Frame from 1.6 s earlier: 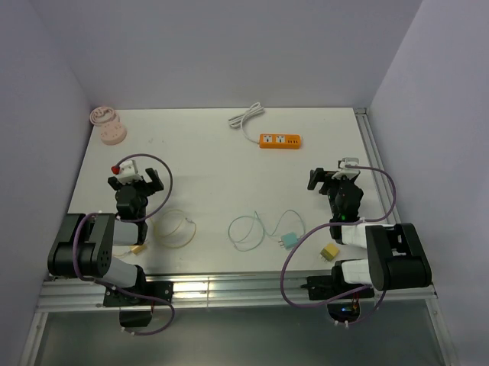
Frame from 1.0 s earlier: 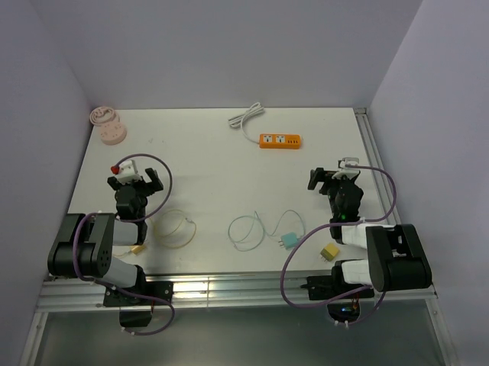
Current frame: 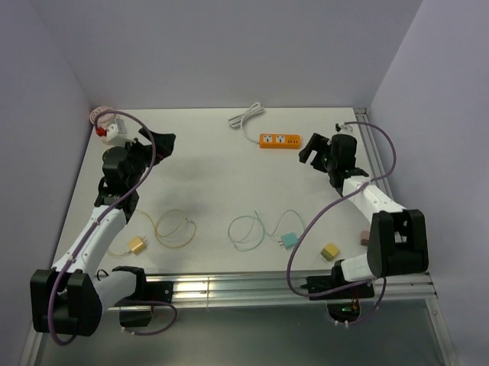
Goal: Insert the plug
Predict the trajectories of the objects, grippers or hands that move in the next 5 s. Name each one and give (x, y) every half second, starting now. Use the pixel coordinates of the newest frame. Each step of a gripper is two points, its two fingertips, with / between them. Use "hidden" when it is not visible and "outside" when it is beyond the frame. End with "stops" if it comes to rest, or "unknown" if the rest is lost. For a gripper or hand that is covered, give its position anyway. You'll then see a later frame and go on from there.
orange power strip: (280, 141) (280, 141) (280, 141) (279, 142) (270, 155) (268, 156) (267, 156) (269, 157) (275, 163) (283, 172) (285, 177)
robot's left gripper: (155, 145)/(173, 135) (182, 148)/(193, 141) (218, 132)/(220, 131) (229, 138)/(231, 137) (223, 135)/(226, 134) (213, 141)/(220, 140) (210, 145)/(219, 144) (212, 146)/(220, 145) (214, 148)/(222, 147) (217, 150)/(225, 150) (220, 152)/(228, 152)
robot's right gripper: (300, 153)/(320, 161) (285, 130)/(303, 138) (272, 121)/(279, 125) (266, 125)/(267, 126) (267, 143)/(269, 144) (266, 131)/(281, 137) (258, 141)/(274, 139) (256, 154)/(272, 147) (267, 158)/(279, 152) (275, 167)/(287, 162) (276, 172)/(290, 170)

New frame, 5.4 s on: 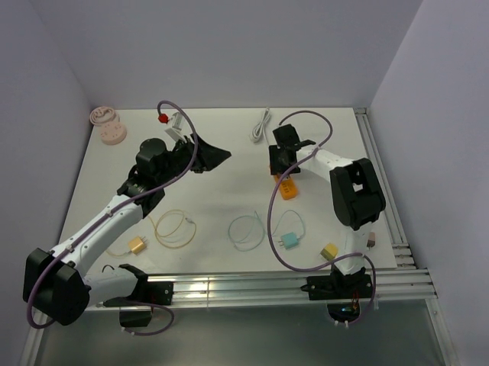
teal charger plug with cable: (289, 241) (289, 241) (289, 241) (289, 241) (289, 241) (289, 241) (288, 238) (274, 229) (262, 221) (259, 217) (255, 216)
robot's left gripper: (221, 154)/(230, 153) (220, 154)/(232, 153) (221, 158)/(232, 157) (217, 159)/(229, 158) (212, 157)/(226, 155) (210, 159)/(224, 158) (208, 159)/(222, 159) (211, 167)/(222, 168) (227, 194)/(235, 197) (237, 211)/(244, 215) (245, 209)/(245, 209)
robot's right gripper: (275, 174)/(288, 173) (275, 171)/(295, 171) (295, 204)/(306, 209) (292, 218)/(309, 232) (292, 229)/(305, 246) (284, 234)/(298, 249) (283, 234)/(294, 244) (266, 227)/(279, 231) (257, 222)/(268, 218) (253, 220)/(263, 215) (251, 224)/(261, 218)

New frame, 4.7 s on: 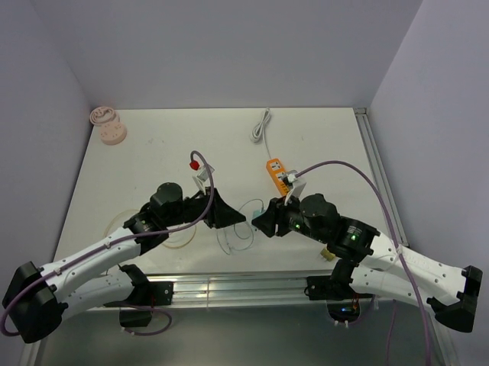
teal charger plug with cable: (258, 217) (253, 216) (248, 216) (243, 224) (244, 233) (240, 230) (235, 222) (218, 177) (216, 129) hidden hidden
robot's left gripper: (241, 215)/(245, 217) (246, 205)/(246, 205) (244, 209)/(244, 209) (238, 217)/(238, 217) (235, 222)/(235, 222) (236, 224)/(236, 224) (233, 202)/(234, 204) (181, 169)/(206, 170) (131, 174)/(153, 169) (141, 178)/(163, 174) (149, 181)/(172, 178)
robot's right gripper: (253, 220)/(263, 215) (248, 228)/(258, 220) (249, 234)/(261, 217) (247, 235)/(252, 218) (246, 242)/(247, 226) (242, 242)/(242, 231) (235, 230)/(236, 221) (216, 180)/(223, 173) (213, 135)/(220, 131) (214, 105)/(223, 102) (252, 161)/(259, 158)

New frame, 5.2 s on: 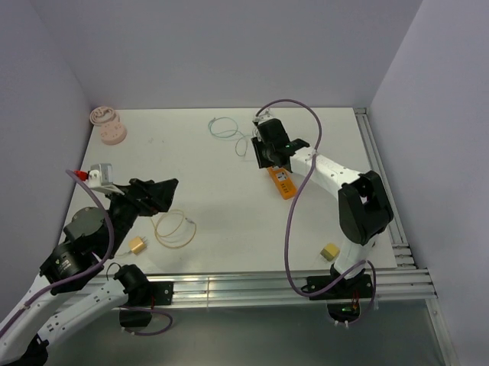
robot's left gripper: (153, 181)/(176, 178) (162, 180)/(184, 179) (162, 180)/(184, 179) (161, 180)/(184, 179) (160, 180)/(183, 179) (160, 180)/(182, 179) (163, 182)/(185, 182) (173, 184)/(196, 182) (183, 186)/(206, 181) (170, 195)/(195, 181) (142, 217)/(158, 192)
robot's right gripper: (260, 161)/(268, 159) (274, 162)/(281, 159) (274, 163)/(281, 160) (275, 161)/(282, 159) (276, 160)/(283, 158) (277, 163)/(284, 161) (278, 167)/(286, 166) (277, 168)/(284, 167) (274, 169)/(293, 168) (277, 170)/(298, 171) (271, 176)/(290, 177)

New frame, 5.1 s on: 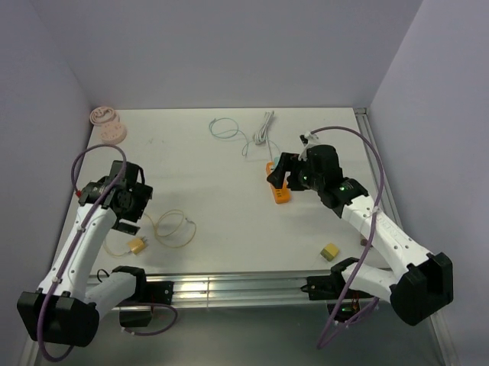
yellow charger plug with cable: (137, 245) (137, 245) (137, 245) (137, 245) (137, 244) (136, 239) (146, 212) (188, 186) (231, 215) hidden hidden
robot's left gripper: (138, 227)/(149, 199) (137, 243)/(136, 215) (134, 251)/(130, 226) (137, 256)/(132, 232) (139, 255)/(135, 238) (139, 250)/(137, 238) (141, 223)/(144, 211) (193, 180)/(203, 176) (225, 211)/(235, 216) (234, 223)/(244, 233) (236, 219)/(246, 229)
robot's right gripper: (268, 178)/(287, 178) (267, 186)/(285, 185) (265, 187)/(283, 185) (264, 189)/(282, 187) (263, 190)/(281, 188) (264, 190)/(282, 187) (265, 184)/(284, 183) (261, 178)/(282, 177) (264, 180)/(280, 175) (248, 203)/(260, 198) (243, 222)/(253, 217)

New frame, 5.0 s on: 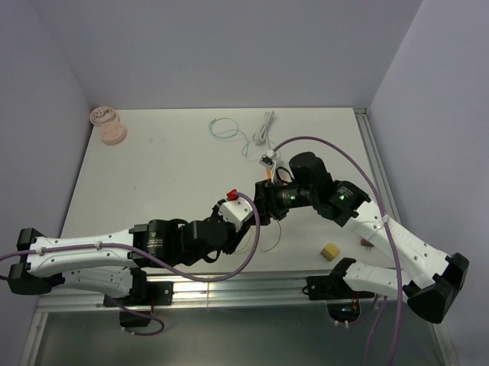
yellow charger plug with cable: hidden hidden (247, 214) hidden hidden hidden hidden hidden hidden hidden (280, 177)
robot's left gripper: (236, 219)/(246, 229) (236, 221)/(246, 232) (220, 209)/(239, 225) (193, 202)/(213, 213) (192, 211)/(210, 219) (187, 212)/(202, 219) (184, 213)/(197, 220) (185, 212)/(199, 220) (186, 213)/(201, 221) (188, 214)/(205, 222) (198, 217)/(215, 225)
robot's right gripper: (243, 222)/(253, 217) (242, 224)/(245, 222) (246, 215)/(251, 212) (280, 186)/(288, 185) (295, 175)/(303, 175) (281, 177)/(289, 175) (278, 173)/(285, 172) (281, 174)/(288, 173) (281, 176)/(288, 174) (281, 176)/(288, 174) (277, 176)/(292, 173)

